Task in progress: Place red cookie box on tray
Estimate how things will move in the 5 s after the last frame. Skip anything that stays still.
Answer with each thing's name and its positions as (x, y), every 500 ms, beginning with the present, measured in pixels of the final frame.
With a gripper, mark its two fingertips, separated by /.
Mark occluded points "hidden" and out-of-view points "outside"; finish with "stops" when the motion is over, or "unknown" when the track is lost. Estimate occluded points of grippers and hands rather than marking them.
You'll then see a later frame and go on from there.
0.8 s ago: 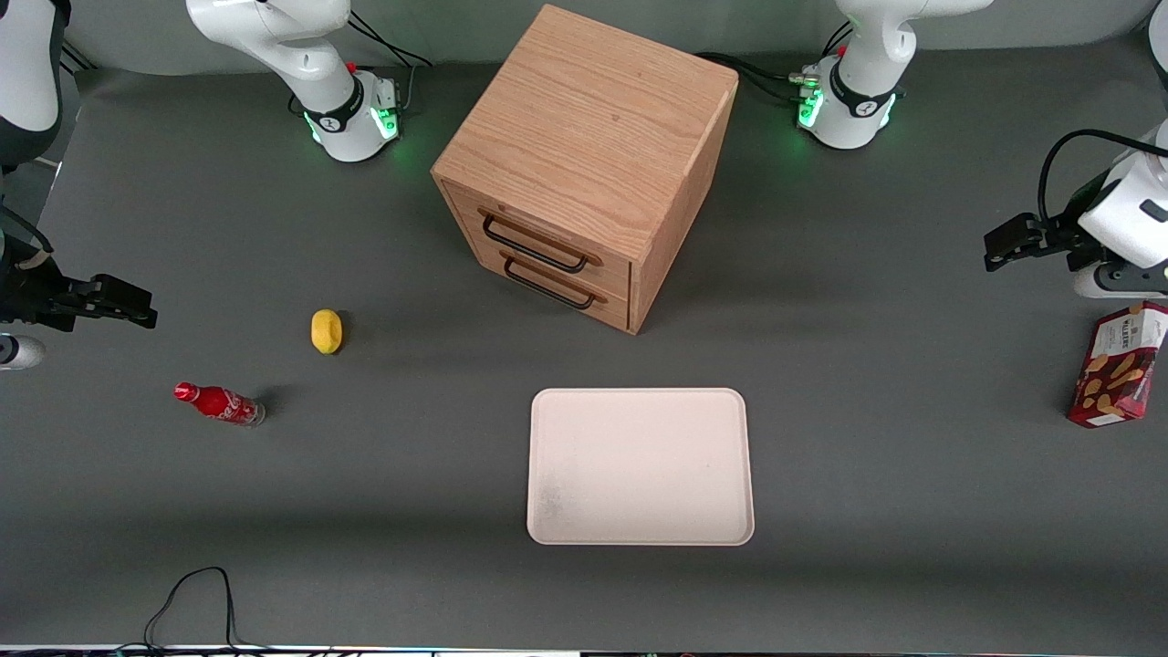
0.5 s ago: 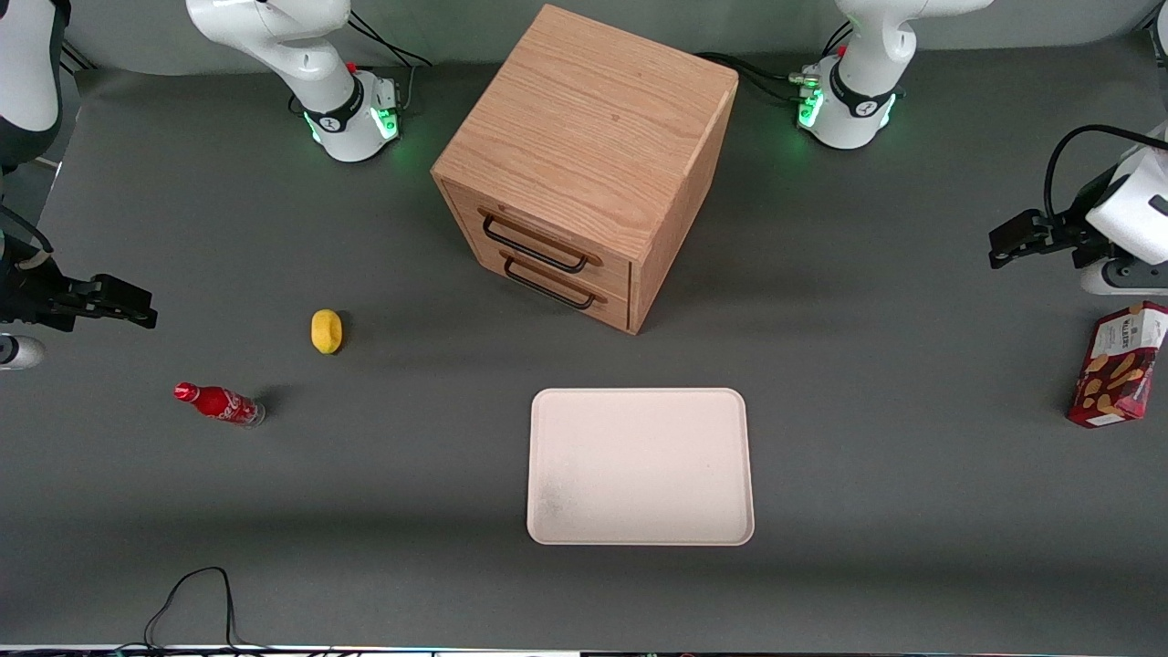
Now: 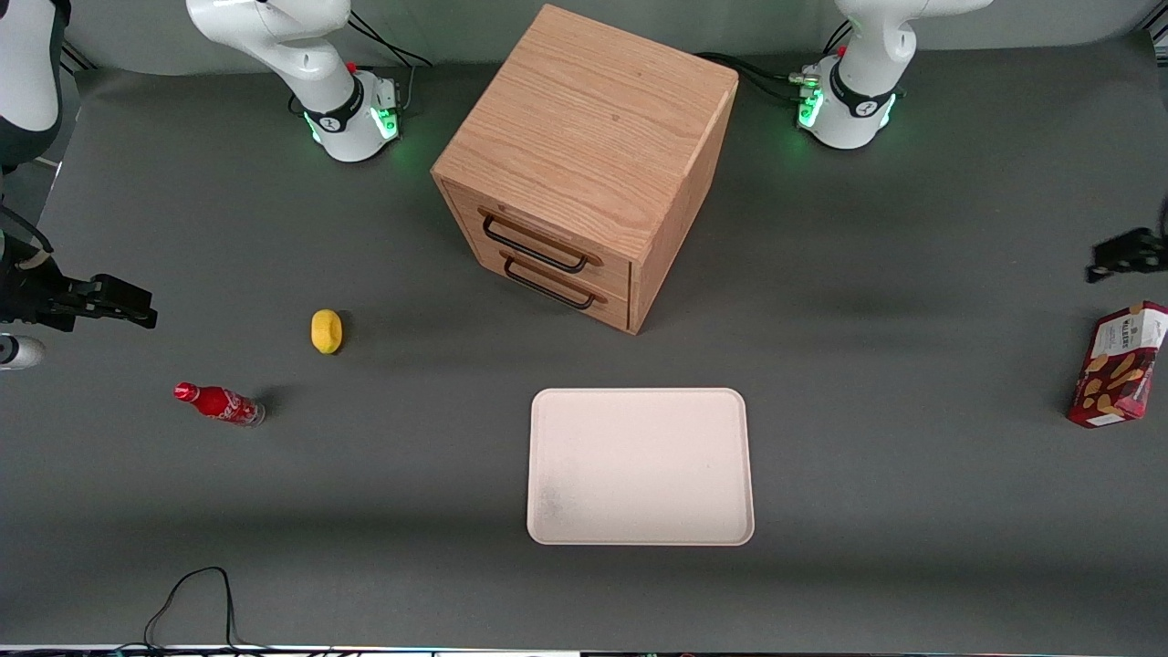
red cookie box: (1119, 365) (1119, 365) (1119, 365) (1119, 365) (1105, 361) (1090, 356) (1008, 360) (865, 386) (781, 427) (748, 449) (735, 451)
right gripper: (1095, 248)/(1088, 276) outside (1132, 310)/(1122, 332) (1127, 325)/(1118, 347) (1117, 324)/(1107, 348) (1107, 321)/(1097, 347) (1016, 328)/(1010, 354) (851, 362)/(851, 384) (754, 406)/(754, 425) (718, 429)/(718, 447) (709, 427)/(709, 447)

